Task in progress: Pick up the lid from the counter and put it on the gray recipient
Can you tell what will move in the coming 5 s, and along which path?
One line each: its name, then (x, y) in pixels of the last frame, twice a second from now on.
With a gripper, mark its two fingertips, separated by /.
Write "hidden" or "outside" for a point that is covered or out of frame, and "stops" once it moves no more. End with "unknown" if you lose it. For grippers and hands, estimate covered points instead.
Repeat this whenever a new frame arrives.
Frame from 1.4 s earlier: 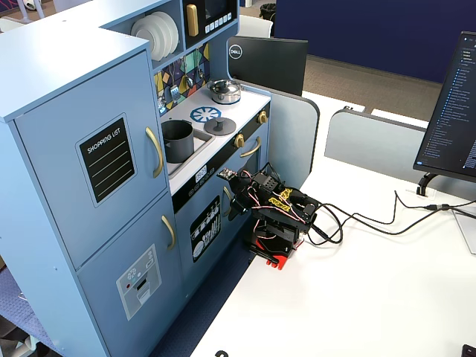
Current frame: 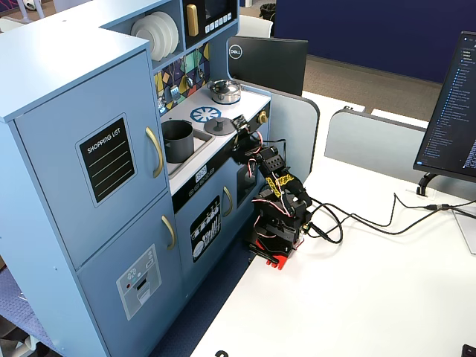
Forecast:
gray pot lid: (219, 126) (219, 126) (219, 126) (219, 126) (219, 126) (219, 126) (214, 113) (193, 107) (177, 119) (175, 126) (175, 126)
black robot gripper: (232, 155)/(234, 153) (225, 134)/(228, 132) (218, 132)/(221, 129) (214, 126)/(218, 122) (210, 125)/(219, 120) (211, 124)/(219, 120) (208, 111)/(213, 107) (187, 105)/(192, 102) (172, 118)/(175, 113) (169, 124)/(173, 120) (168, 126)/(172, 121)

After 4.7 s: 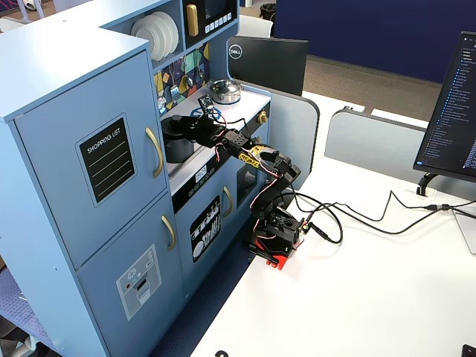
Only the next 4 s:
black robot gripper: (169, 124)/(173, 120) (167, 128)/(171, 121) (165, 132)/(170, 123) (171, 144)/(176, 136) (188, 170)/(192, 165) (205, 196)/(208, 194) (217, 211)/(220, 211) (227, 219)/(229, 220) (228, 221)/(231, 222)

